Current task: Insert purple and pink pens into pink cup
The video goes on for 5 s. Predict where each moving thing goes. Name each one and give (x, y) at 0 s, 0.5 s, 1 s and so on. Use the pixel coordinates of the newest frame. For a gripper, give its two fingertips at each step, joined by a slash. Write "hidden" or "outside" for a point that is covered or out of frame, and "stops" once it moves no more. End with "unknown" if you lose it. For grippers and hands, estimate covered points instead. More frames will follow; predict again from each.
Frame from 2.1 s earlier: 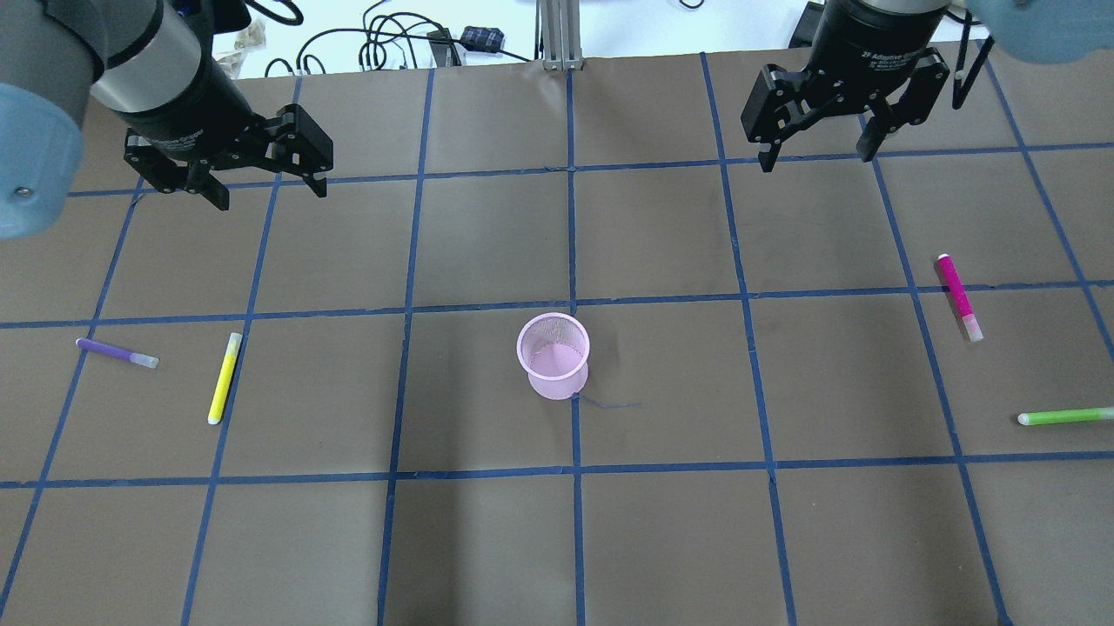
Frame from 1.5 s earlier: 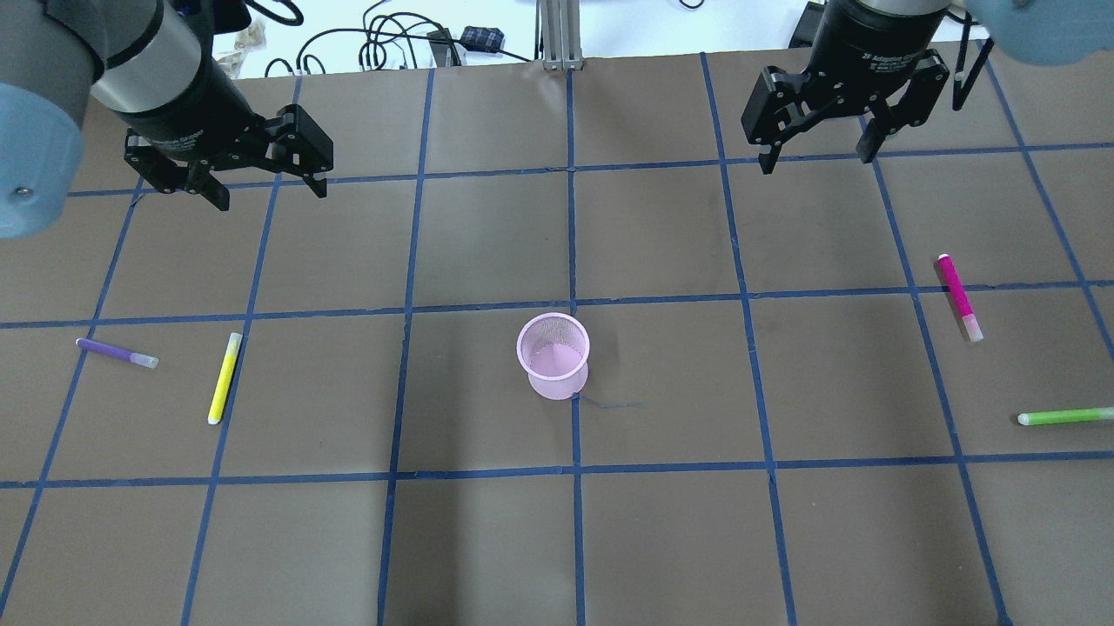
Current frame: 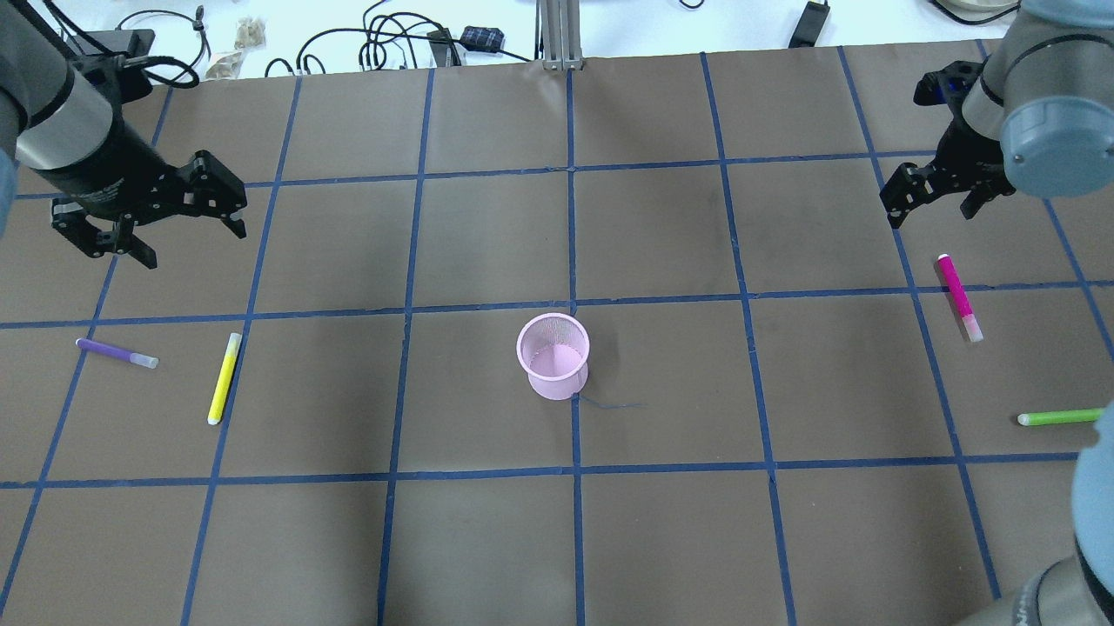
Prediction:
pink pen: (959, 297) (959, 297) (959, 297) (959, 297) (939, 278) (877, 229) (777, 217) (641, 240) (546, 265) (545, 278) (545, 290)
purple pen: (117, 353) (117, 353) (117, 353) (117, 353) (117, 353) (117, 353) (118, 350) (120, 345) (122, 339) (124, 318) (153, 281)
robot's left gripper: (160, 260)/(241, 232) (99, 297)/(168, 251) (78, 351)/(135, 298) (68, 377)/(122, 329) (96, 383)/(142, 335) (112, 387)/(151, 342) (131, 371)/(145, 354) (139, 356)/(141, 352) (136, 351)/(139, 348) (133, 334)/(136, 331) (161, 292)/(164, 289)
robot's right gripper: (896, 222)/(964, 213) (931, 262)/(990, 248) (932, 275)/(983, 263) (938, 279)/(967, 272) (951, 271)/(962, 269) (909, 203)/(921, 200) (733, 171)/(745, 167) (573, 192)/(586, 188) (535, 241)/(549, 237) (531, 254)/(544, 251) (532, 267)/(545, 264)

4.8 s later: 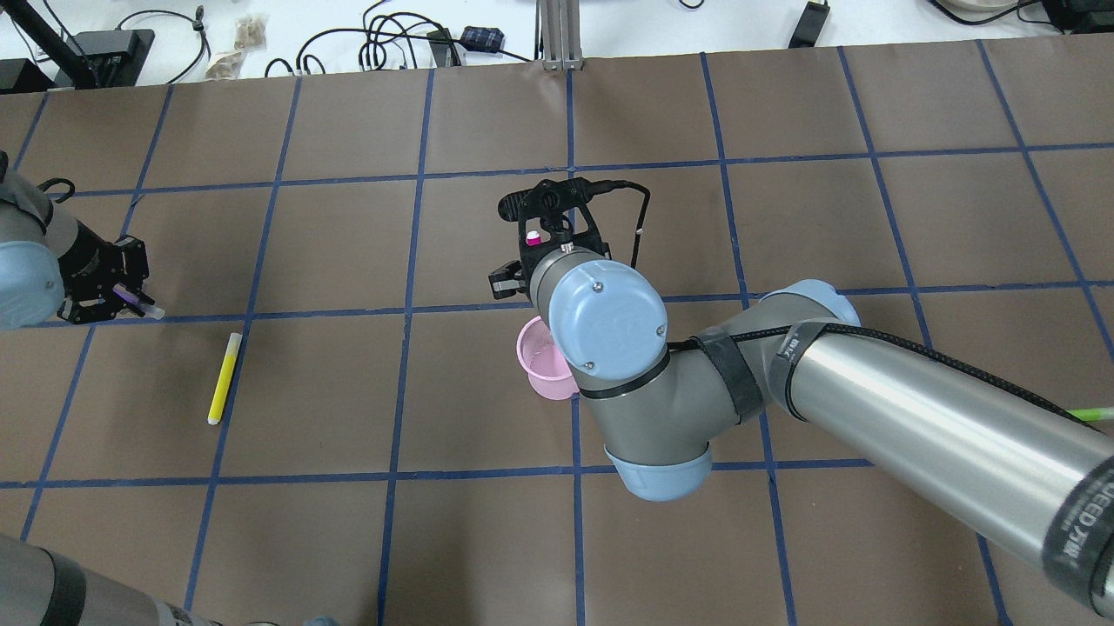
pink pen: (545, 285) (545, 296) hidden hidden (555, 343) hidden hidden hidden (555, 343) stops
purple pen: (131, 297) (189, 258) (247, 237) hidden (369, 216) (426, 244) (490, 276) (526, 303) (532, 312) (533, 315) hidden
robot's left gripper: (144, 309)/(147, 306) (197, 269)/(199, 266) (264, 246)/(266, 242) (303, 239)/(305, 235) (374, 238)/(376, 234) (460, 273)/(463, 269) (525, 306)/(528, 303) (548, 337)/(551, 333) (555, 346)/(558, 342) (554, 346)/(556, 342) (539, 348)/(563, 323)
robot's right gripper: (532, 261)/(545, 258) (532, 276)/(544, 272) (525, 300)/(563, 290) (563, 260)/(631, 251) (672, 214)/(741, 216) (732, 180)/(810, 179) (767, 203)/(848, 189) (776, 215)/(860, 197) (772, 230)/(854, 213) stops

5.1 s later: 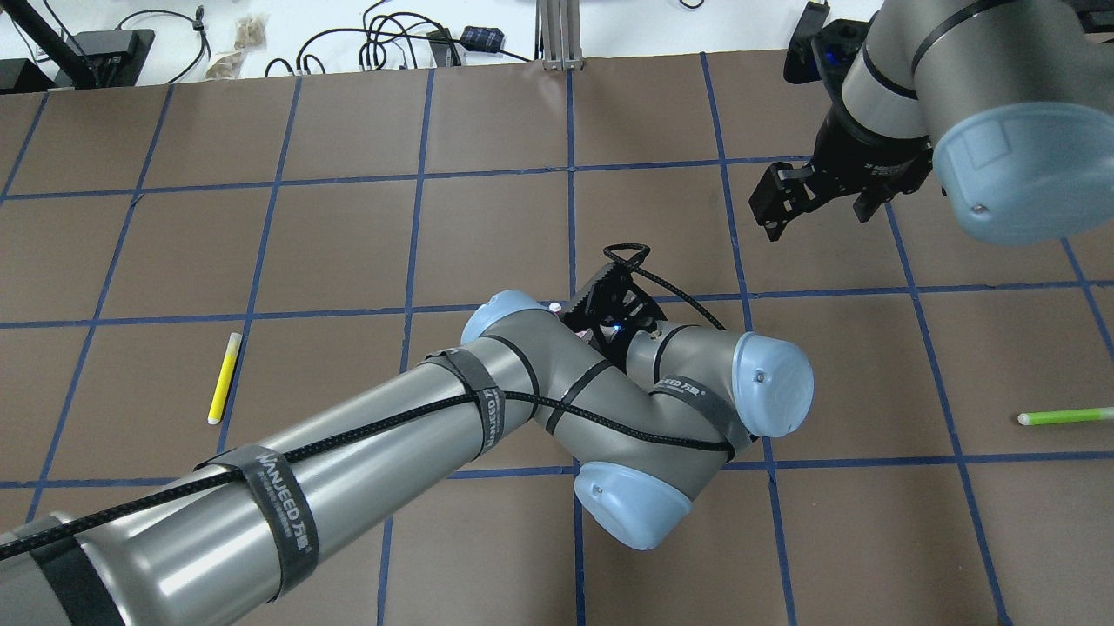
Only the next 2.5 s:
robot's left gripper: (536, 351)/(566, 318) (512, 336)/(562, 290) (429, 264)/(487, 224) (312, 193)/(384, 159) (184, 191)/(270, 166) (208, 211)/(291, 192)

